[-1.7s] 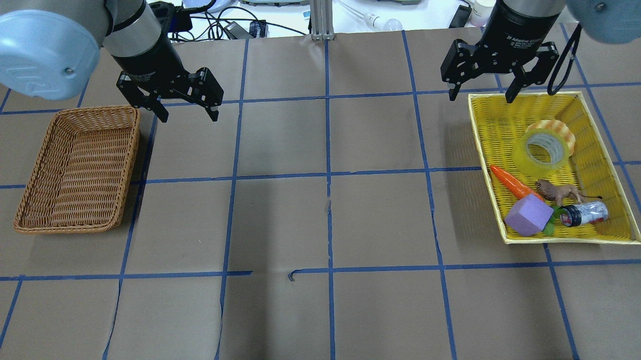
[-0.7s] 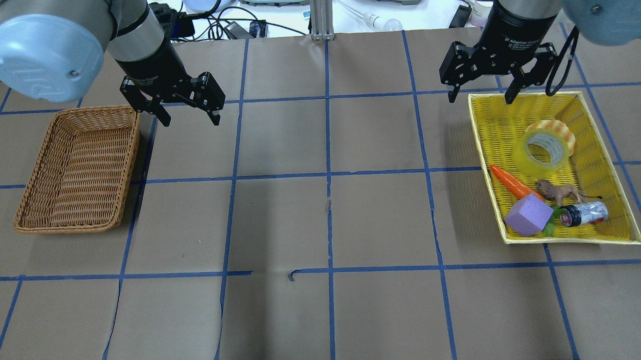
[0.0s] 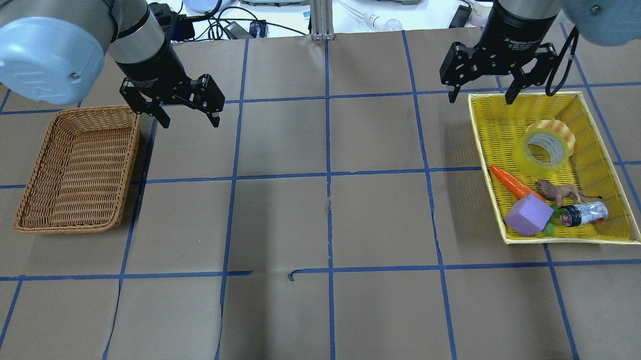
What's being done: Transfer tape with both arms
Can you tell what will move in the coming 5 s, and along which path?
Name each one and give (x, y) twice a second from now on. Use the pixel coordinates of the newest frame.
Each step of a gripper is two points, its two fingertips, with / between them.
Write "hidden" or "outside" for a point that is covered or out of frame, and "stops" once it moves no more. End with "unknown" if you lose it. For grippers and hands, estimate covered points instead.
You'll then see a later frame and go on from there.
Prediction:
robot's right gripper: (453, 99)/(505, 101) (452, 100)/(504, 101) (452, 100)/(504, 101) (452, 100)/(504, 102) (455, 100)/(507, 101) (475, 90)/(528, 94) (544, 88)/(595, 95) (536, 105)/(579, 109) (516, 130)/(554, 137) (508, 143)/(545, 154) (513, 152)/(540, 161)

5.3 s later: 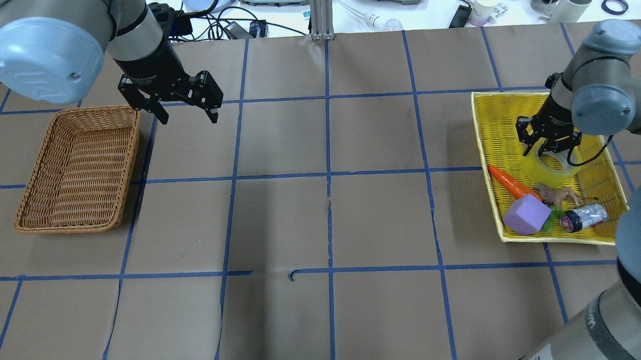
yellow tape roll: (551, 161) (560, 125) (483, 105) (366, 146) (316, 187) (305, 203) stops
robot's left gripper: (168, 120)/(214, 119) (168, 120)/(213, 118) (167, 119)/(213, 118) (168, 120)/(213, 119) (169, 122)/(214, 121) (172, 124)/(216, 122) (175, 127)/(219, 125) (214, 150)/(256, 145) (257, 182)/(296, 179) (265, 191)/(301, 188) (266, 198)/(299, 195)
robot's right gripper: (527, 152)/(536, 155) (538, 119)/(547, 121) (454, 96)/(463, 100) (341, 129)/(348, 134) (292, 172)/(298, 177) (286, 186)/(296, 196) (306, 138)/(334, 161) (382, 106)/(420, 120) (428, 96)/(470, 105) (443, 89)/(488, 97) (447, 92)/(495, 99)

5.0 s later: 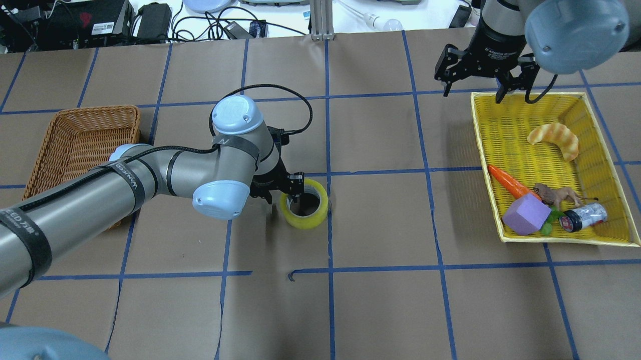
yellow tape roll: (304, 203) (285, 189) (247, 171) (162, 144) (94, 153) (93, 161) (92, 170) stops
robot's left gripper: (267, 199)/(298, 196) (275, 199)/(284, 199) (233, 170)/(242, 170) (141, 145)/(150, 146) (61, 150)/(70, 152) (70, 163)/(77, 165) (51, 152)/(77, 160) (53, 118)/(93, 126) (117, 112)/(163, 112) (154, 117)/(204, 110) (162, 121)/(213, 115)
robot's right gripper: (447, 93)/(495, 99) (450, 95)/(498, 101) (449, 94)/(497, 101) (449, 95)/(497, 101) (451, 98)/(501, 103) (454, 103)/(507, 104) (455, 106)/(507, 107) (454, 108)/(506, 109) (455, 113)/(507, 113) stops

